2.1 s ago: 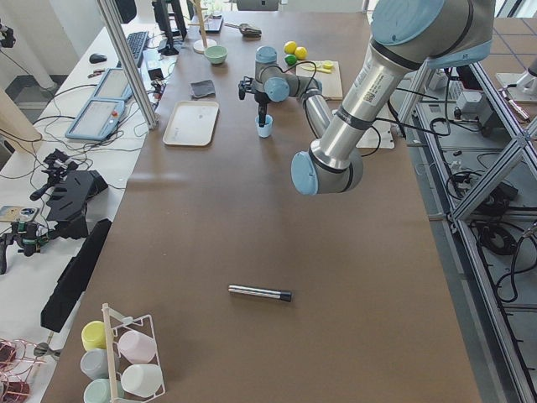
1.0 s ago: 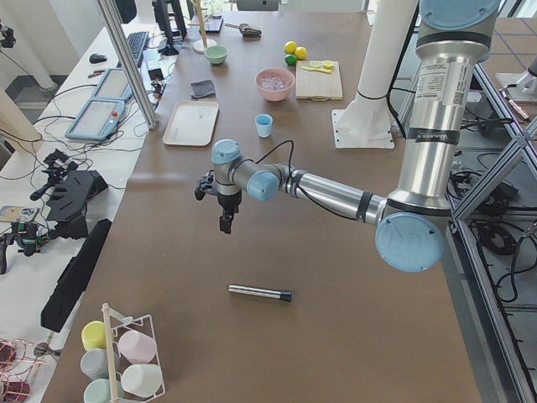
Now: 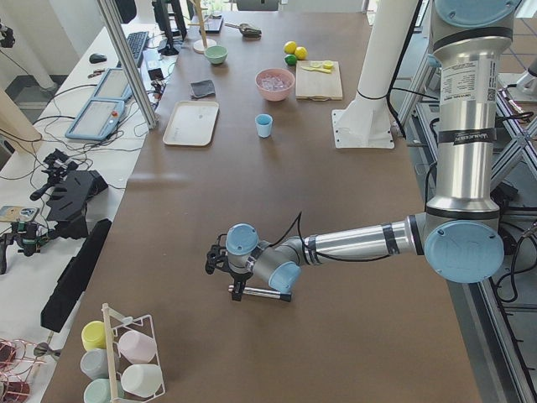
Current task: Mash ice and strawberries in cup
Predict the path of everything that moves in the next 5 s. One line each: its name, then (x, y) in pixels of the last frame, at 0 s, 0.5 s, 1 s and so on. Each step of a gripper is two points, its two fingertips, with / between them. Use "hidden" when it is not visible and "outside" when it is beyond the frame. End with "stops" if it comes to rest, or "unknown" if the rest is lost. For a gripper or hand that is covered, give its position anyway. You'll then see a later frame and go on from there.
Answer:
steel muddler with black tip: (260, 293) (260, 293) (260, 293) (260, 293) (257, 287) (249, 273) (239, 240) (227, 186) (221, 138) (234, 109) (244, 90)
robot's left gripper: (238, 294)/(244, 270) (244, 300)/(247, 276) (246, 302)/(248, 277) (247, 300)/(250, 276) (248, 296)/(250, 283) (244, 284)/(245, 277) (220, 243)/(223, 236) (203, 181)/(205, 175) (216, 132)/(219, 126) (236, 95)/(241, 90) (238, 84)/(243, 79)

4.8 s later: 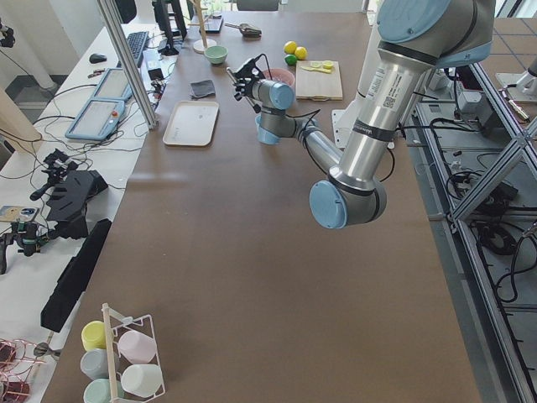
steel muddler with black tip: (243, 90) (246, 91) (250, 92) (257, 102) (257, 102) (256, 101) (256, 97) (256, 96) (248, 123) (241, 149) (234, 177)
robot's left gripper: (236, 86)/(241, 81) (239, 78)/(243, 74) (245, 89)/(250, 85) (252, 96)/(257, 93) (249, 88)/(254, 85) (250, 96)/(254, 93) (252, 90)/(257, 87) (251, 87)/(256, 83) (232, 80)/(238, 76) (221, 121)/(225, 117) (223, 182)/(225, 176)

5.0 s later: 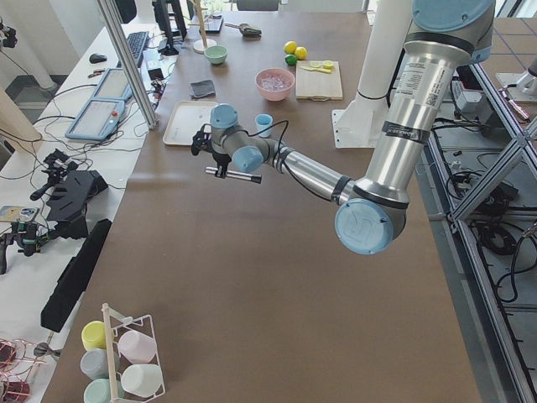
steel muddler with black tip: (233, 175) (238, 216) (244, 257) (248, 289) stops
robot's left gripper: (223, 178)/(225, 172) (227, 250)/(228, 243) (238, 292)/(239, 284) (236, 294)/(237, 282) (227, 288)/(231, 262) (197, 264)/(203, 237) (205, 268)/(212, 238) (207, 271)/(213, 241) (207, 276)/(213, 245) (202, 279)/(208, 248) (195, 282)/(200, 251)

